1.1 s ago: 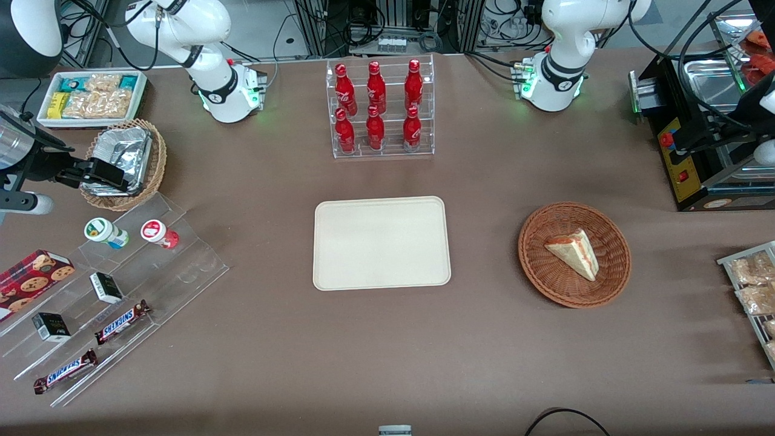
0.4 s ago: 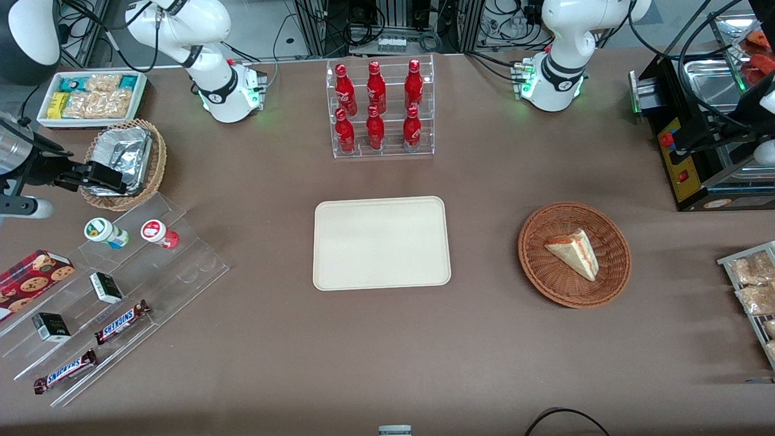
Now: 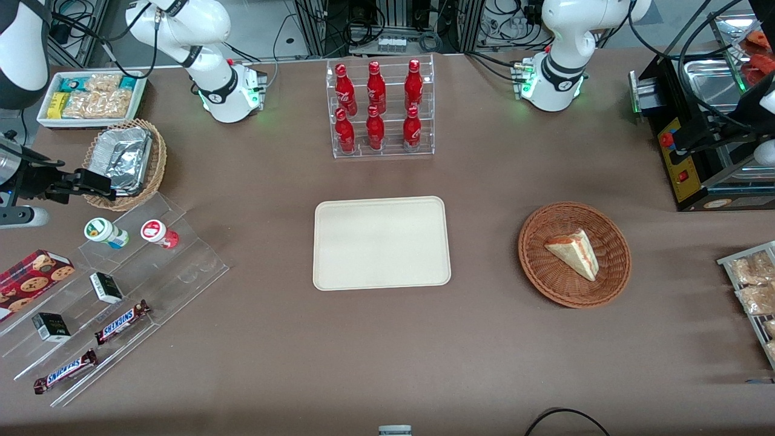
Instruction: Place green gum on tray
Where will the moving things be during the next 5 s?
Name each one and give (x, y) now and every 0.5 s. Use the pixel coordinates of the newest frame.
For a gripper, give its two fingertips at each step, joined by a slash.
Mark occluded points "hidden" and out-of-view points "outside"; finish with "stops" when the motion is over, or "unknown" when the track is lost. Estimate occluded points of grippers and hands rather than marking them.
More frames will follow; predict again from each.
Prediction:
green gum bottle with white lid: (105, 233) (105, 233) (105, 233) (105, 233) (105, 233) (105, 233) (106, 233) (107, 235) (105, 224) (150, 213) (216, 205)
black two-finger gripper: (115, 196)/(111, 183) (110, 197)/(105, 183) (107, 208)/(102, 193) (106, 218)/(100, 203) (111, 223)/(107, 207) (115, 226)/(111, 211) (116, 227)/(111, 213) (115, 229)/(111, 216) (111, 218)/(107, 205) (158, 208)/(154, 195) (228, 202)/(224, 188)

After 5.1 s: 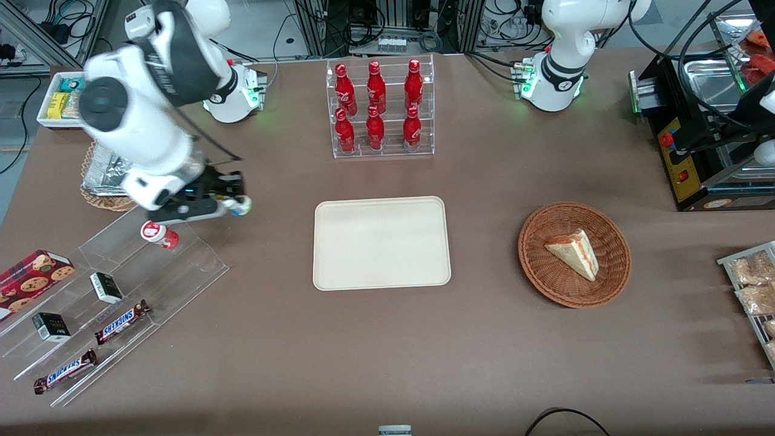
green gum bottle with white lid: (231, 203) hidden hidden hidden hidden hidden (383, 228) stops
black two-finger gripper: (243, 201)/(240, 187) (322, 206)/(325, 193) (374, 217)/(384, 205) (388, 225)/(398, 213) (390, 229)/(399, 216) (392, 233)/(401, 219) (351, 218)/(358, 201) (273, 187)/(278, 171) (207, 177)/(208, 161) (149, 179)/(147, 163) (113, 180)/(108, 164)

